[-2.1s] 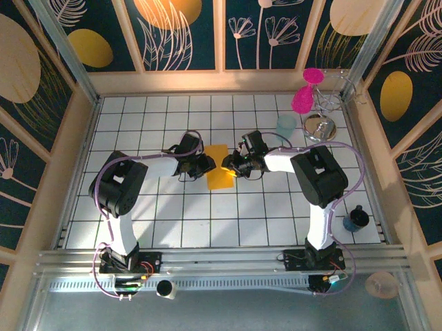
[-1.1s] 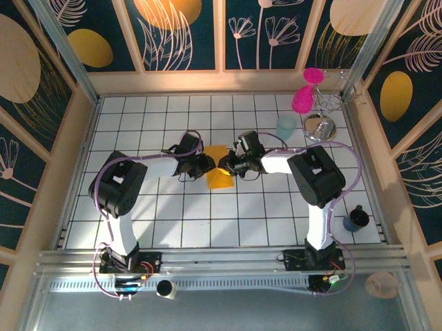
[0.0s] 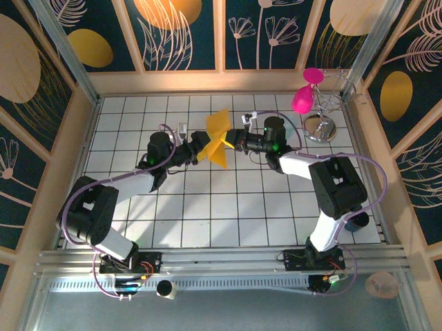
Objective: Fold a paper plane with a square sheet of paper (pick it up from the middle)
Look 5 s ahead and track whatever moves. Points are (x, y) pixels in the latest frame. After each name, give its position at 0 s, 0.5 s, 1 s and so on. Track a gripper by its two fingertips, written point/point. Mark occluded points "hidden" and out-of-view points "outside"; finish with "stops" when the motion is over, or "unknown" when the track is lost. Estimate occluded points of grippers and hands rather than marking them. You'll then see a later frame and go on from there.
orange sheet of paper: (218, 137) (217, 137) (205, 134) (185, 129) (186, 141) (193, 151) (194, 153) (193, 153) (198, 158) (218, 163) (219, 163)
robot's left gripper: (208, 149)/(213, 138) (211, 144)/(213, 139) (210, 149)/(211, 149) (186, 140)/(187, 139) (181, 149)/(182, 149) (200, 154)/(208, 155) (183, 152)/(198, 149) (160, 164)/(179, 153) (167, 163)/(185, 151) (180, 166)/(196, 155) (197, 174)/(207, 168)
robot's right gripper: (220, 137)/(220, 137) (220, 137)/(220, 137) (229, 137)/(231, 140) (250, 133)/(255, 136) (256, 135)/(262, 138) (260, 135)/(266, 140) (232, 142)/(240, 146) (193, 155)/(200, 157) (200, 165)/(207, 165) (220, 167)/(226, 167) (223, 163)/(227, 165)

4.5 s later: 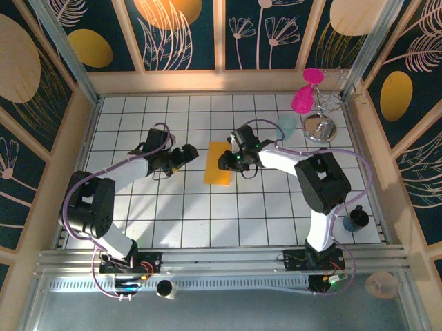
robot's left gripper: (181, 166)/(196, 156) (197, 174)/(207, 168) (200, 179)/(207, 176) (204, 178)/(210, 175) (202, 178)/(208, 175) (205, 180)/(210, 177) (211, 169)/(215, 167) (206, 174)/(214, 170) (207, 175)/(212, 171) (208, 170)/(211, 167) (209, 167)/(210, 167)

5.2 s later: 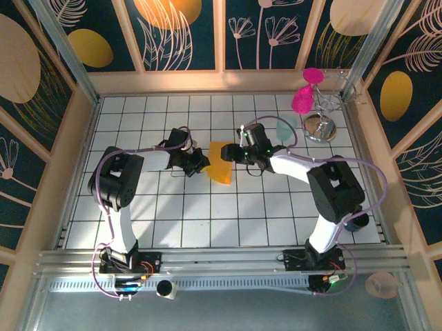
orange sheet of paper: (220, 162) (220, 161) (219, 161) (218, 161) (218, 161) (218, 161) (217, 163) (213, 169) stops
robot's left gripper: (209, 166)/(210, 166) (209, 162)/(209, 162) (209, 162)/(209, 162) (209, 162)/(209, 162) (209, 162)/(209, 162) (209, 163)/(209, 162) (197, 162)/(202, 155) (205, 154)/(210, 150) (207, 161)/(211, 159) stops
robot's right gripper: (222, 154)/(233, 155) (209, 171)/(220, 163) (211, 175)/(219, 165) (213, 171)/(218, 163) (212, 175)/(217, 167) (211, 173)/(215, 168) (211, 173)/(211, 173) (209, 185)/(209, 185) (211, 183)/(211, 183) (215, 177)/(215, 177) (219, 178)/(219, 178)

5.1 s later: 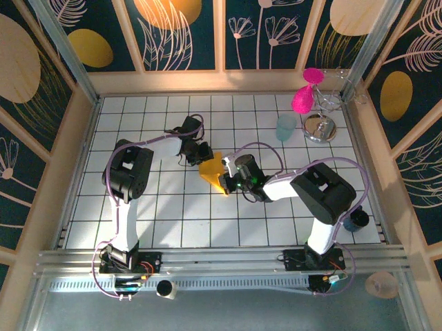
robot's left gripper: (208, 161)/(211, 159) (208, 161)/(211, 159) (208, 161)/(211, 159) (208, 160)/(211, 159) (206, 156)/(211, 154) (208, 166)/(210, 164) (211, 172)/(212, 172) (208, 177)/(209, 176) stops
robot's right gripper: (219, 178)/(219, 177) (220, 177)/(220, 177) (219, 177)/(219, 176) (220, 178)/(220, 178) (219, 177)/(219, 177) (219, 177)/(219, 177) (219, 177)/(219, 177) (219, 177)/(219, 177) (219, 177)/(219, 177) (219, 170)/(226, 168) (220, 173)/(222, 173)

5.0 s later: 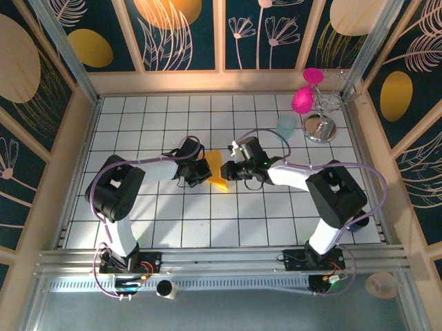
robot's left gripper: (208, 177)/(209, 177) (209, 177)/(209, 177) (209, 177)/(209, 177) (209, 177)/(210, 176) (209, 177)/(210, 176) (210, 176)/(210, 176) (209, 176)/(210, 176) (210, 175)/(210, 175) (210, 175)/(210, 174) (214, 168)/(215, 168) (216, 179)/(217, 179)
robot's right gripper: (220, 173)/(222, 173) (212, 179)/(213, 179) (215, 182)/(216, 182) (217, 182)/(217, 182) (216, 183)/(216, 183) (218, 184)/(218, 184) (219, 185)/(220, 185) (230, 189)/(230, 189) (222, 183)/(222, 183) stops

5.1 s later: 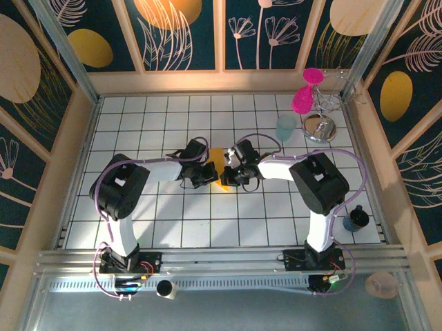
orange sheet of paper: (215, 166) (211, 164) (207, 162) stops
robot's left gripper: (216, 180)/(216, 180) (211, 176)/(211, 176) (197, 169)/(197, 169) (188, 166)/(192, 163) (199, 171)/(203, 166) (199, 172)/(203, 168) (198, 173)/(202, 167) (201, 170)/(203, 166) (202, 167)/(204, 163) (201, 166)/(202, 164) (199, 163)/(199, 163)
robot's right gripper: (222, 183)/(222, 183) (222, 183)/(223, 183) (222, 181)/(222, 181) (215, 166)/(219, 167) (215, 166)/(218, 166) (209, 163)/(211, 164) (213, 168)/(215, 168) (213, 168)/(215, 168) (213, 168)/(215, 168) (213, 167)/(215, 168) (217, 160)/(222, 159)

